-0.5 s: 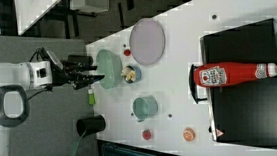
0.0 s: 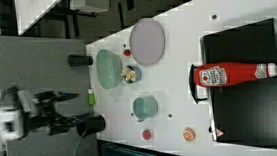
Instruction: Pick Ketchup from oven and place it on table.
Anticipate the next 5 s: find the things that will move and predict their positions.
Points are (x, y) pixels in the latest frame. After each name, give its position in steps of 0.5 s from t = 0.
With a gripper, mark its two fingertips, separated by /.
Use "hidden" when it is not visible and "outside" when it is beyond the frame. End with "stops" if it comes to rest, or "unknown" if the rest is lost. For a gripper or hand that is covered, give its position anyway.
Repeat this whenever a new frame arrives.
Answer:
red ketchup bottle: (233, 74) (233, 74) (233, 74) (234, 74) (235, 74) (237, 74) (235, 74) (222, 71) (171, 72) (120, 73) (144, 82)
black robot gripper: (79, 95)/(92, 115) (126, 86)/(137, 111) (173, 78)/(183, 108) (196, 72)/(203, 102) (202, 69)/(208, 95) (209, 65)/(212, 87) (208, 63)/(211, 85) (198, 59)/(203, 84) (154, 67)/(162, 85) (110, 76)/(120, 87) (134, 83)/(144, 93)

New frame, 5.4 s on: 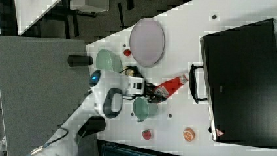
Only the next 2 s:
red ketchup bottle: (168, 88) (173, 85) (177, 83) stops
black robot gripper: (158, 87)/(167, 99) (157, 83)/(167, 95) (146, 77)/(156, 91) (103, 67)/(115, 82) (74, 60)/(87, 76)

